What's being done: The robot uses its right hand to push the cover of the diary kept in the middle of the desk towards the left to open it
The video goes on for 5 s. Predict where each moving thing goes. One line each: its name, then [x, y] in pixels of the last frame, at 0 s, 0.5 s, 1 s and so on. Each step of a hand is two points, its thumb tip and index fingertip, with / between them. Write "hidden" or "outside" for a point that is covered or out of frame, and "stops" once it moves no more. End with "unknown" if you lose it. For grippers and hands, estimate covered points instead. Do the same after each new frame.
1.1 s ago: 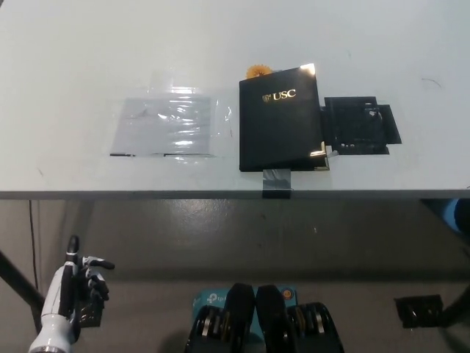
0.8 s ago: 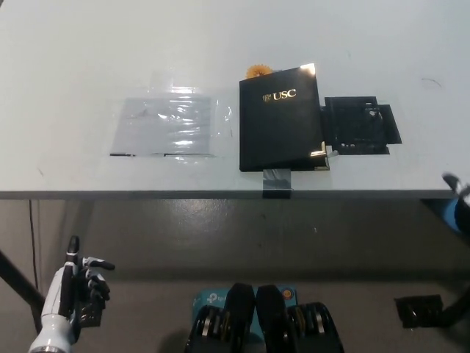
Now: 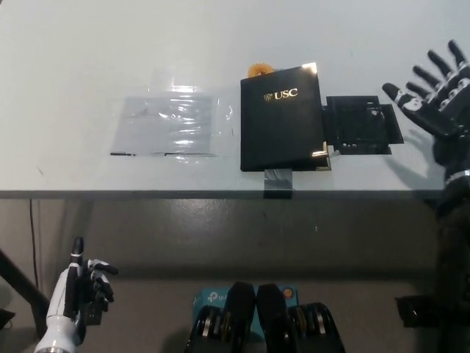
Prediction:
black USC diary: [282, 121] [282, 121] [282, 121] [281, 120] [278, 118] [277, 114] [276, 114] [269, 113] [251, 115] [245, 117] [246, 116]
left robot hand: [79, 238]/[117, 272] [79, 235]/[118, 268] [79, 233]/[119, 265] [85, 232]/[124, 265] [88, 232]/[126, 267] [95, 231]/[131, 267] [105, 228]/[141, 261] [115, 226]/[148, 262] [119, 219]/[151, 257] [127, 215]/[156, 254] [131, 217]/[160, 256]
right robot hand: [384, 86]/[451, 41] [339, 108]/[391, 94] [320, 124]/[370, 113] [308, 133]/[355, 125] [281, 121]/[327, 112] [250, 102]/[301, 96] [224, 137]/[277, 126] [193, 149]/[249, 104] [190, 191]/[210, 122] [192, 233]/[184, 160] [196, 242]/[183, 168]

